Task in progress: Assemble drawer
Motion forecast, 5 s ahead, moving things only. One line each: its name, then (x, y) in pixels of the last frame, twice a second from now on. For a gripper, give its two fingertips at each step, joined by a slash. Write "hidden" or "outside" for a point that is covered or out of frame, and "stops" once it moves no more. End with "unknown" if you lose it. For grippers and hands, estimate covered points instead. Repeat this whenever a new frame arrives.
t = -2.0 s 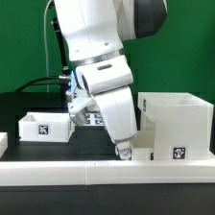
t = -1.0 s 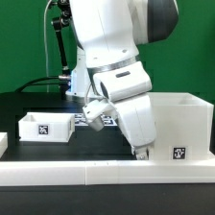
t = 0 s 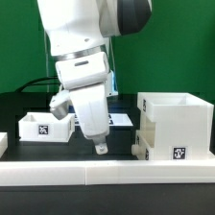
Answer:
gripper: (99, 149)/(96, 136) (77, 136)/(79, 124) (73, 137)/(85, 123) (58, 129)/(85, 118) (58, 129)/(90, 119) (55, 116)/(88, 111) (58, 115)/(90, 110) (62, 111)/(93, 109) (62, 113)/(93, 111) (61, 116)/(91, 115) (56, 120)/(85, 119)

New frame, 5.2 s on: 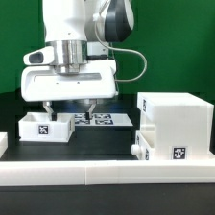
white drawer with knob: (47, 127) (47, 127) (47, 127) (50, 127) (55, 127) (67, 126) (68, 127) (76, 126) (82, 127) (86, 127) (88, 127)
gripper: (56, 121)/(85, 120) (57, 129)/(85, 128) (57, 131)/(85, 130) (71, 131)/(73, 131) (77, 129)/(79, 129) (88, 127)/(90, 127) (87, 127)/(89, 127) (88, 126)/(89, 126) (87, 126)/(88, 125) (87, 125)/(88, 125) (90, 124)/(91, 123)

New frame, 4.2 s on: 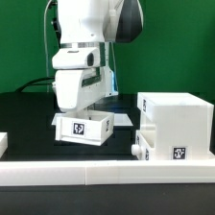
white drawer with knob: (85, 127) (87, 127) (88, 127) (84, 128) (85, 130) (89, 131) (94, 131) (103, 130) (109, 129) (112, 129) (115, 129)
gripper: (86, 126)/(87, 125) (90, 124)/(90, 124) (90, 124)/(90, 123) (79, 126)/(80, 125) (84, 128)/(84, 127) (86, 127)/(86, 126) (89, 128)/(89, 128) (91, 129)/(91, 128) (99, 127)/(99, 127) (100, 128)/(100, 127) (102, 128)/(102, 127)

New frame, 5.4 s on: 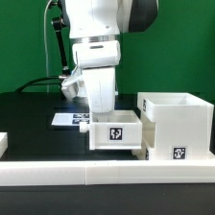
white drawer with knob: (115, 130) (118, 129) (120, 128) (123, 127) (127, 128) (129, 128) (132, 128) (138, 128) (144, 128) stops
gripper: (103, 128)/(102, 127) (106, 127)/(106, 127) (106, 128)/(106, 127) (110, 124)/(110, 124) (114, 125)/(113, 124) (118, 125)/(118, 124) (116, 125)/(116, 125) (128, 125)/(127, 124) (130, 126)/(129, 124) (134, 126)/(129, 117) (126, 106)/(123, 98)

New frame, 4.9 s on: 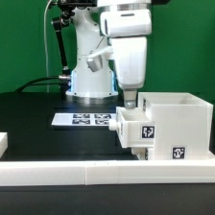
white drawer with knob: (144, 128) (144, 128) (144, 128) (144, 128) (144, 128) (147, 128) (151, 128) (154, 128) (156, 128) stops
gripper: (132, 108)/(128, 100) (114, 104)/(112, 95) (112, 120)/(107, 109) (107, 126)/(101, 115) (94, 136)/(90, 123) (120, 132)/(112, 120) (120, 134)/(114, 122) (126, 135)/(122, 122) (127, 136)/(116, 126) (131, 136)/(119, 126) (128, 138)/(118, 128)

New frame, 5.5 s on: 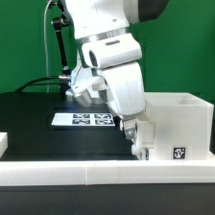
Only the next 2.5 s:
white drawer with knob: (158, 128) (158, 128) (158, 128) (158, 128) (163, 128) (169, 128)
gripper: (129, 136)/(119, 127) (131, 137)/(121, 128) (128, 138)/(120, 129) (126, 134)/(117, 126) (135, 136)/(128, 126) (144, 136)/(136, 127)

